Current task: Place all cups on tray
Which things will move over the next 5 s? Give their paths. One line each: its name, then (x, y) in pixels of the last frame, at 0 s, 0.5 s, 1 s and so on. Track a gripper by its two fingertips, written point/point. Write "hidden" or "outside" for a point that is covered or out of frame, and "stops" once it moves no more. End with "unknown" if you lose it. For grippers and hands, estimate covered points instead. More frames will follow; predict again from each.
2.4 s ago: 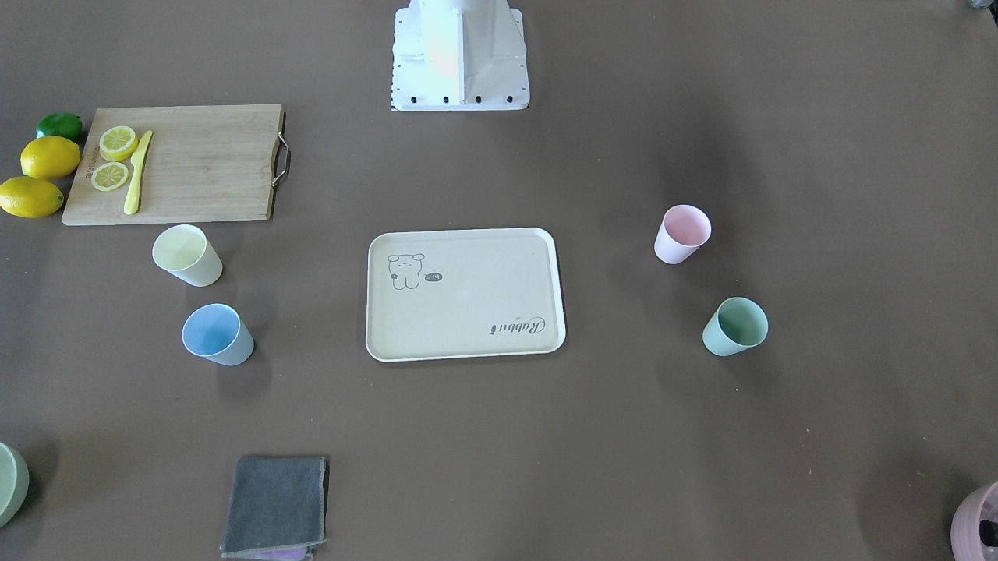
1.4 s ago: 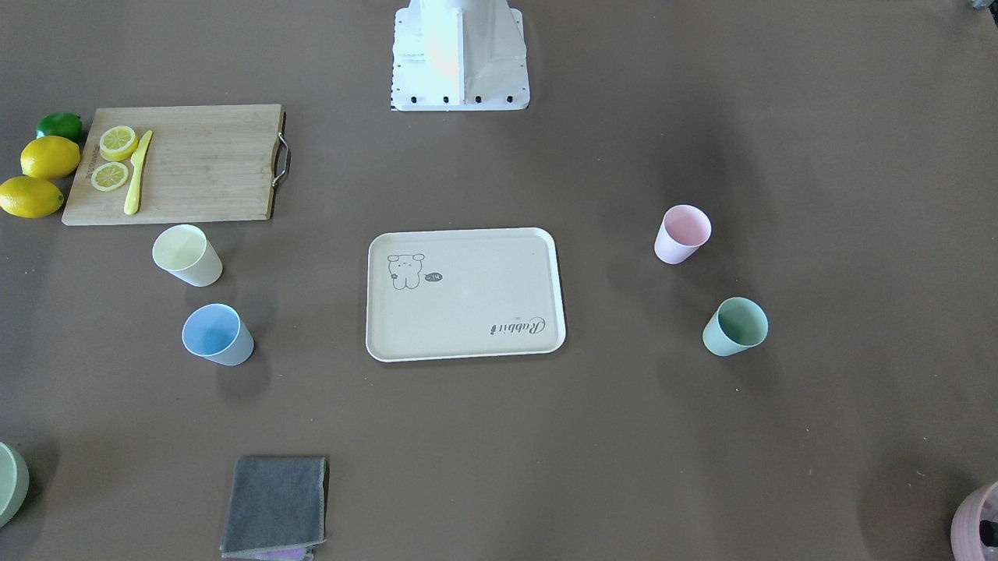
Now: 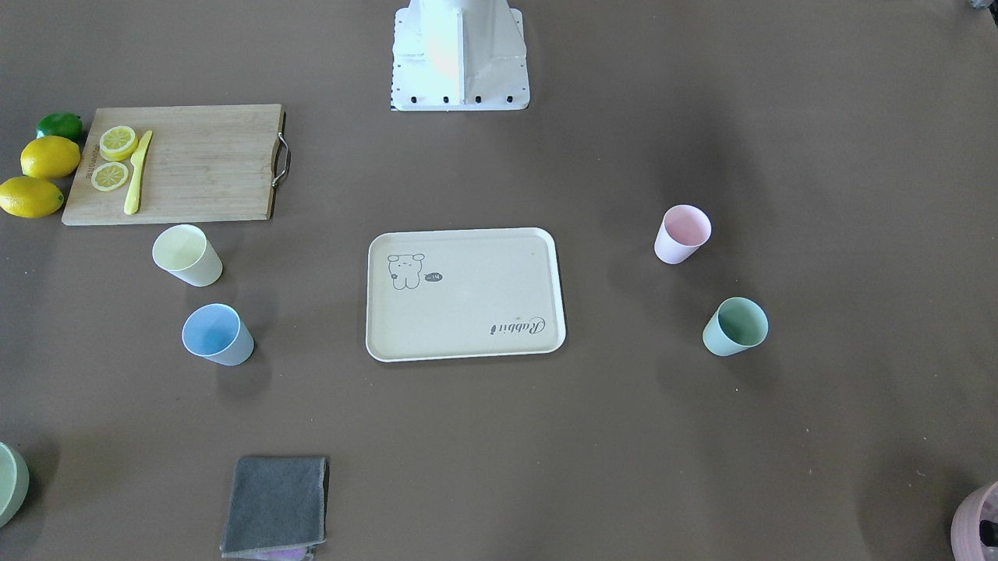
pink cup: (681, 234) (681, 234) (681, 234) (681, 234) (681, 234) (681, 234) (681, 234) (681, 234) (681, 234) (676, 226) (669, 216)
robot's left gripper: outside outside outside outside/(973, 219) (901, 246)/(845, 235) (855, 254)/(797, 253) (767, 228)/(713, 229) (746, 220)/(694, 222) (732, 223)/(684, 224) (711, 232)/(695, 232) (690, 219)/(688, 219)

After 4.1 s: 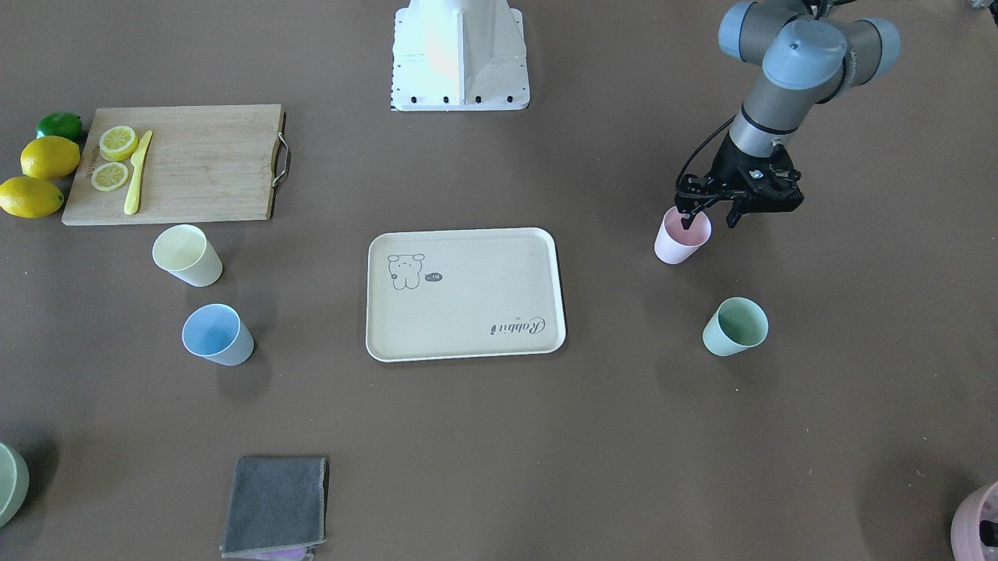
pink cup: (681, 234) (675, 224) (668, 215) (628, 219) (580, 226) (533, 233) (522, 235) stops
robot's left gripper: (730, 224)/(683, 225) (708, 232)/(696, 232) (685, 217)/(684, 217) (614, 216)/(613, 216) (557, 222)/(556, 222) (545, 230)/(543, 230) (537, 235)/(536, 235) (536, 235)/(535, 235) (536, 234)/(534, 235) (544, 233)/(520, 238) (555, 225)/(506, 235)
robot's right gripper: outside outside outside outside (45, 254)/outside (90, 255)/(24, 257) (104, 256)/(38, 259) (119, 254)/(53, 258) (142, 254)/(78, 259) (157, 253)/(94, 257) (173, 250)/(112, 252)

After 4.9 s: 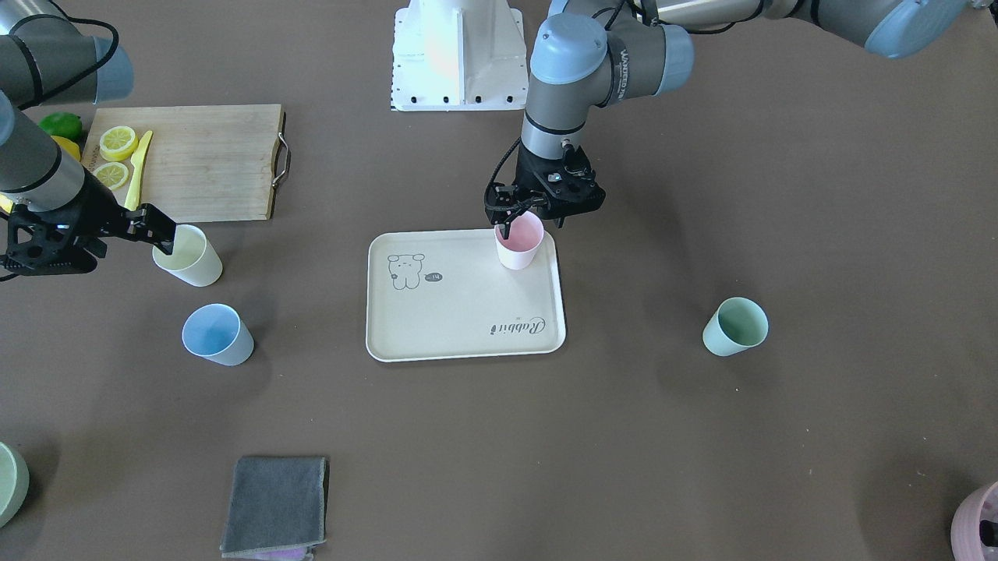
pale yellow cup: (187, 254) (188, 257) (188, 259) (211, 252) (252, 238) (293, 223) (336, 232) (379, 244) (395, 248) stops
robot's left gripper: (555, 226)/(507, 236) (555, 225)/(505, 234) (558, 220)/(506, 227) (584, 216)/(526, 220) (671, 243)/(607, 245) (767, 268)/(699, 266) (798, 282)/(729, 281) (811, 300)/(742, 299) (812, 305)/(744, 304) (818, 329)/(753, 327) (819, 329)/(758, 326)
robot's right gripper: (168, 249)/(106, 252) (181, 259)/(121, 262) (175, 268)/(150, 270) (175, 259)/(173, 259) (177, 240)/(175, 240) (276, 228)/(274, 228) (354, 241)/(352, 241) (373, 250)/(371, 251) (379, 249)/(377, 249) (395, 248)/(372, 249) (413, 226)/(356, 230)

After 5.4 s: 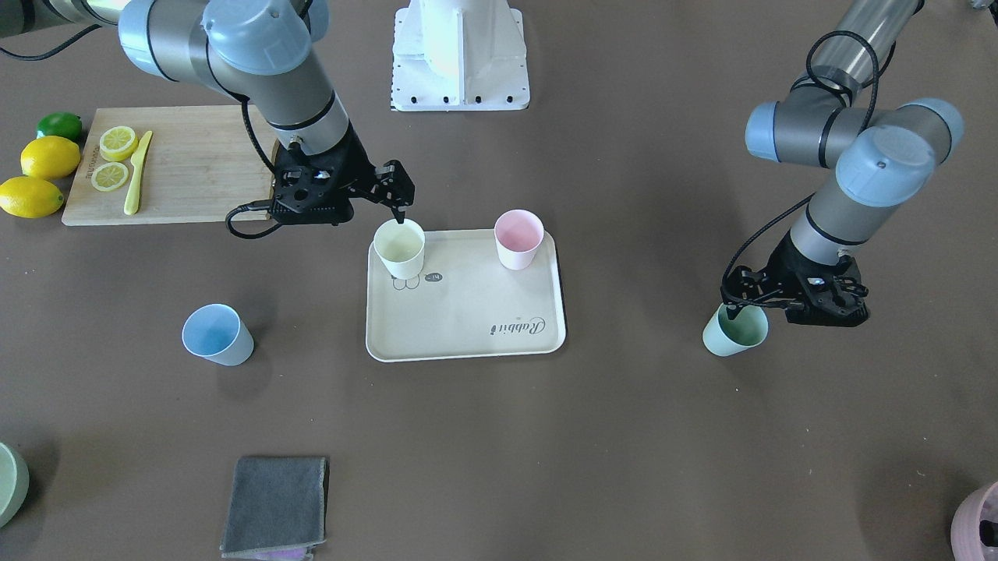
green cup: (734, 326) (715, 325) (696, 324) (676, 322) (599, 301) (571, 301) (546, 303) (527, 304) stops
robot's left gripper: (788, 318)/(731, 314) (762, 318)/(726, 316) (735, 326)/(733, 326) (696, 321)/(694, 321) (615, 296)/(613, 296) (576, 292)/(574, 292) (555, 296)/(553, 296) (544, 301)/(543, 301) (554, 298)/(525, 300) (572, 293)/(514, 298) (573, 292)/(515, 296)
robot's right gripper: (399, 219)/(340, 221) (365, 224)/(303, 224) (287, 249)/(220, 250) (221, 272)/(150, 272) (198, 304)/(127, 304) (175, 315)/(104, 314) (164, 323)/(93, 321) (163, 333)/(93, 332) (181, 325)/(113, 325) (209, 323)/(145, 324) (211, 331)/(165, 332)

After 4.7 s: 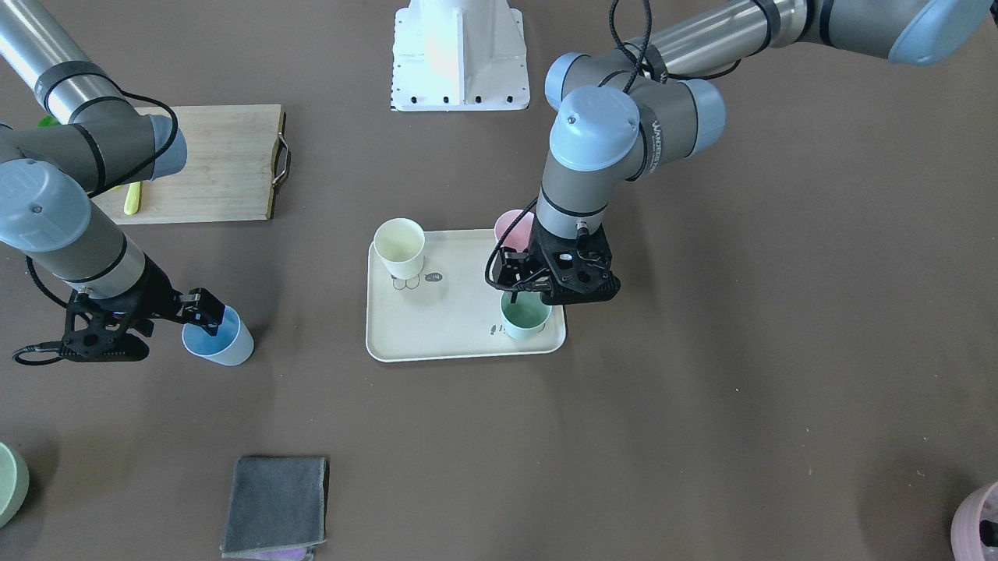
blue cup: (218, 335) (230, 319) (245, 304) (291, 310) (337, 316) (377, 319) (407, 318) stops
robot's left gripper: (572, 293)/(514, 297) (580, 291)/(520, 296) (623, 293)/(560, 296) (737, 302)/(671, 300) (837, 308)/(767, 302) (885, 306)/(815, 298) (910, 305)/(839, 296) (916, 297)/(846, 288) (970, 265)/(897, 254) outside outside
robot's right gripper: (214, 329)/(152, 330) (204, 329)/(188, 329) (217, 297)/(216, 298) (284, 280)/(282, 280) (327, 313)/(325, 313) (367, 313)/(365, 313) (389, 311)/(382, 311) (394, 312)/(336, 308) (184, 266)/(112, 266) outside outside

